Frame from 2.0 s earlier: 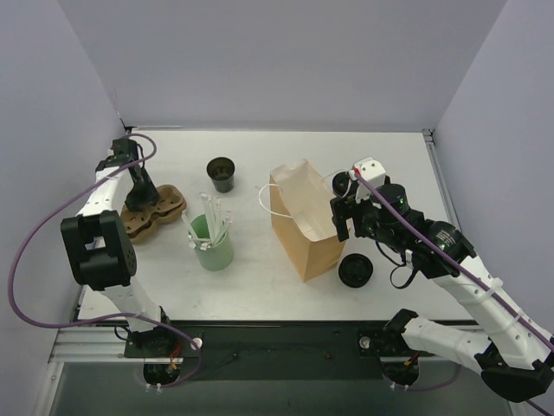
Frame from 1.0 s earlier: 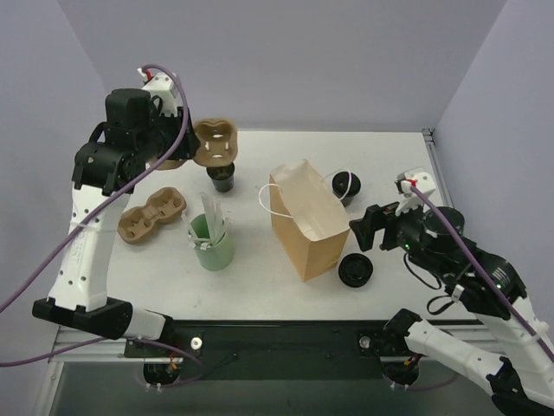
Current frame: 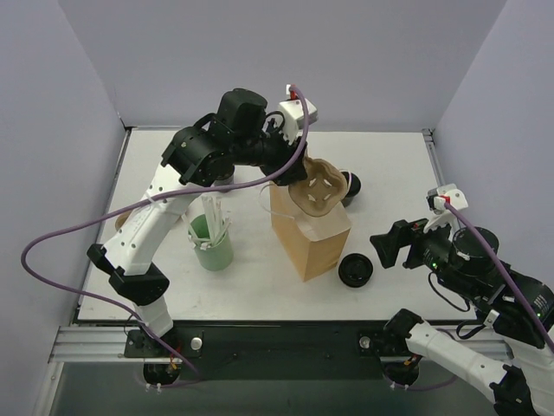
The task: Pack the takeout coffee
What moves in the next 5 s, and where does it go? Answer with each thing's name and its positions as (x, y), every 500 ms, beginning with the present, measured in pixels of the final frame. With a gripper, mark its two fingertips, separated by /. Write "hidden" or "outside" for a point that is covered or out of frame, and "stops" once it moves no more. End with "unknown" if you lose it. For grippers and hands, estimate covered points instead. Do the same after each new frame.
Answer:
brown pulp cup carrier: (306, 179) (313, 188) (315, 204) (318, 201) (312, 207) (310, 213) (309, 221) (308, 225) (309, 222) (309, 222) (309, 227)
brown paper bag: (306, 219) (306, 219) (306, 219) (306, 219) (306, 220) (306, 224) (309, 231) stops
robot's left gripper: (297, 165)/(307, 177) (304, 174)/(312, 185) (305, 191)/(313, 201) (316, 184)/(323, 194) (304, 188)/(311, 198) (302, 194)/(309, 204) (311, 206)/(317, 217) (308, 219)/(314, 229) (309, 210)/(315, 220) (313, 204)/(319, 214) (312, 218)/(317, 227)
robot's right gripper: (373, 236)/(401, 228) (376, 227)/(403, 226) (382, 210)/(402, 216) (391, 221)/(410, 231) (398, 209)/(418, 220) (398, 209)/(418, 220) stops

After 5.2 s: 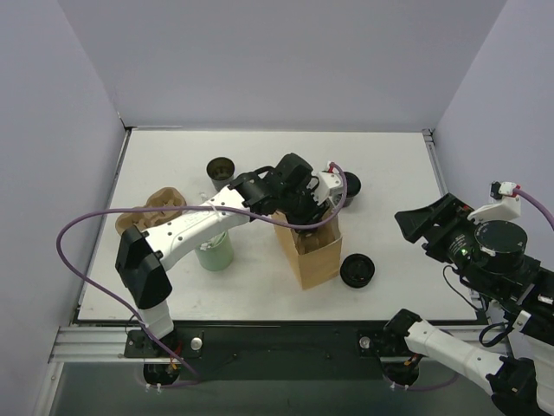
brown pulp cup carrier: (308, 230) (309, 232) (309, 234) (308, 235) (306, 236) (304, 237) (302, 237) (301, 236) (301, 234) (286, 219) (267, 201)
brown paper bag: (308, 234) (311, 234) (311, 235) (310, 234) (308, 232) (306, 231) (305, 231) (304, 230) (303, 226) (293, 212) (279, 193)
robot's left gripper: (311, 222)/(316, 231) (311, 221)/(317, 231) (306, 227)/(313, 239) (302, 218)/(315, 237) (294, 174)/(320, 196) (274, 161)/(296, 173) (281, 173)/(296, 185) (276, 161)/(298, 177) (278, 174)/(291, 183) (266, 172)/(266, 172) (241, 182)/(246, 182)
robot's right gripper: (397, 214)/(417, 225) (395, 216)/(416, 227) (394, 219)/(415, 230) (395, 220)/(417, 232) (384, 221)/(405, 232) (358, 224)/(380, 234) (348, 230)/(372, 237) (348, 230)/(372, 236) (349, 230)/(372, 235) (341, 216)/(365, 221) (321, 197)/(344, 201)

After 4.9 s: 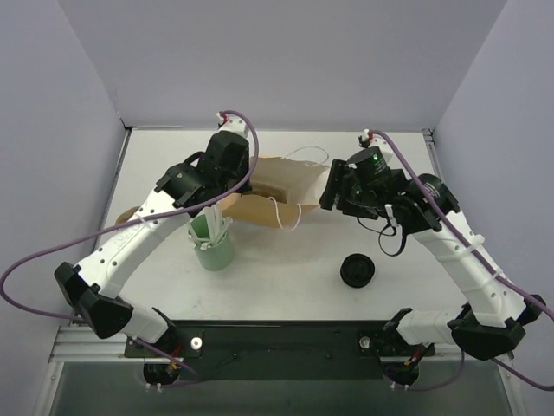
brown pulp cup carrier: (262, 197) (282, 214) (288, 216) (298, 210) (297, 212) (300, 217) (300, 220) (300, 223) (299, 223) stops
brown paper bag: (277, 192) (287, 196) (292, 196) (298, 190) (296, 202) (302, 210) (303, 215) (304, 220) (305, 223) (303, 222) (300, 226)
robot's left gripper: (242, 177)/(248, 178) (248, 178)/(254, 178) (248, 174)/(262, 174) (236, 165)/(255, 163) (199, 165)/(224, 161) (202, 185)/(226, 184) (240, 201)/(259, 208) (242, 209)/(263, 216) (256, 213)/(258, 214) (261, 204)/(261, 204) (246, 216)/(262, 223)
robot's right gripper: (323, 201)/(347, 206) (326, 176)/(345, 181) (328, 166)/(338, 169) (334, 167)/(334, 167) (341, 189)/(341, 189) (343, 206)/(343, 206) (341, 211)/(341, 211) (342, 217)/(342, 217) (344, 218)/(344, 218) (340, 210)/(340, 210) (336, 217)/(336, 217)

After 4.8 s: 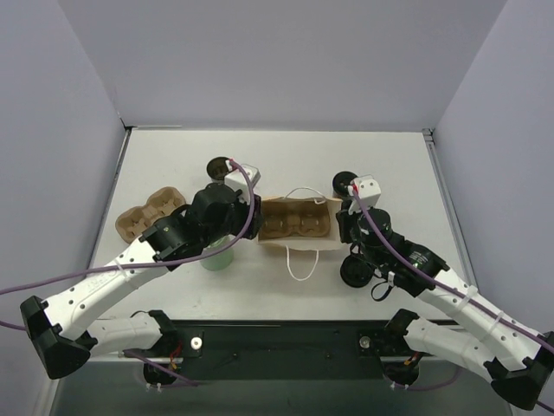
brown pulp cup carrier: (296, 220) (295, 223) (296, 222) (299, 218) (299, 216) (304, 236) (291, 237) (291, 233) (291, 229) (292, 223) (293, 221)
brown paper bag: (300, 224) (300, 231) (302, 233) (298, 225) (297, 218) (301, 218) (288, 223) (290, 220) (294, 215) (295, 209) (294, 208)
robot's left gripper: (251, 214)/(264, 220) (242, 219)/(259, 225) (246, 224)/(262, 230) (240, 210)/(261, 215) (232, 217)/(253, 222) (224, 205)/(247, 207) (220, 217)/(243, 217) (210, 219)/(231, 218) (234, 197)/(252, 197) (264, 142)/(283, 140) (222, 172)/(244, 162)
robot's right gripper: (338, 214)/(338, 214) (336, 224)/(337, 223) (340, 232)/(340, 232) (337, 220)/(337, 220) (338, 219)/(338, 219) (333, 208)/(333, 208) (317, 222)/(326, 229) (337, 220)/(347, 224) (343, 210)/(355, 210) (354, 218)/(365, 217) (352, 222)/(361, 222)

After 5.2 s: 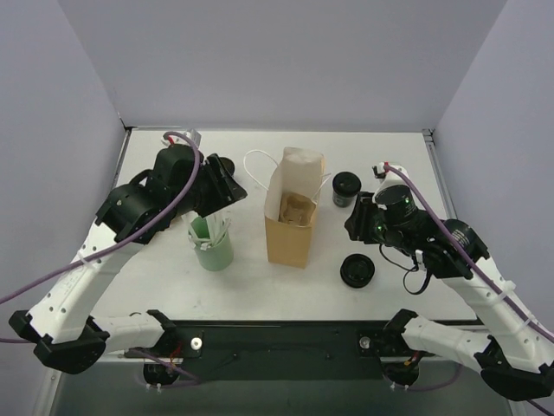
brown pulp cup carrier: (293, 222) (287, 220) (280, 218) (280, 218) (281, 218) (289, 205) (280, 206) hidden hidden hidden hidden
brown paper bag: (294, 208) (287, 206) (281, 204) (281, 204) (282, 204) (290, 190) (278, 190) stops
robot's left gripper: (227, 201)/(245, 192) (231, 210)/(249, 202) (231, 213)/(249, 199) (237, 221)/(254, 207) (254, 217)/(259, 214) (260, 195)/(261, 195) (232, 184)/(245, 179) (214, 173)/(244, 159) (201, 180)/(213, 154) (169, 157)/(192, 136) (182, 176)/(203, 155)
robot's right gripper: (347, 224)/(356, 224) (310, 230)/(317, 229) (287, 228)/(294, 227) (318, 230)/(325, 229) (328, 226)/(336, 225) (352, 189)/(367, 191) (361, 163)/(387, 172) (339, 173)/(364, 175) (339, 173)/(362, 173) (339, 175)/(362, 174) (335, 180)/(357, 177)

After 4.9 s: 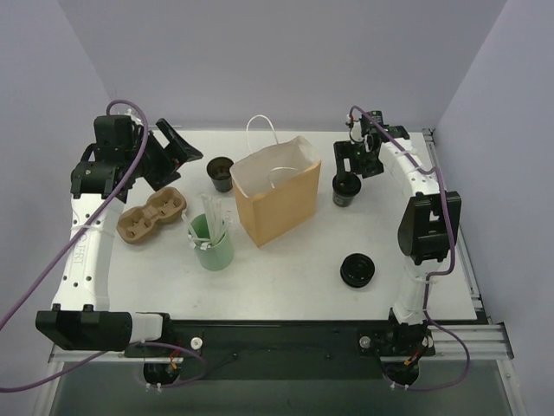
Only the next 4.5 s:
black lidded coffee cup: (345, 189) (345, 188) (355, 186) (352, 185) (353, 186) (353, 186) (353, 186) (354, 186) (360, 190) (367, 184)
robot's left gripper: (179, 175)/(200, 154) (187, 177)/(207, 156) (185, 176)/(206, 157) (185, 178)/(206, 159) (187, 179)/(207, 160) (191, 185)/(210, 165) (191, 184)/(210, 165) (191, 181)/(210, 166) (213, 183)/(233, 171) (231, 189)/(242, 181)
robot's right gripper: (338, 179)/(360, 176) (334, 182)/(357, 178) (348, 174)/(370, 173) (347, 171)/(370, 172) (343, 173)/(366, 170) (344, 177)/(368, 174) (344, 179)/(367, 176) (344, 180)/(364, 177) (351, 184)/(371, 181) (357, 178)/(378, 176)

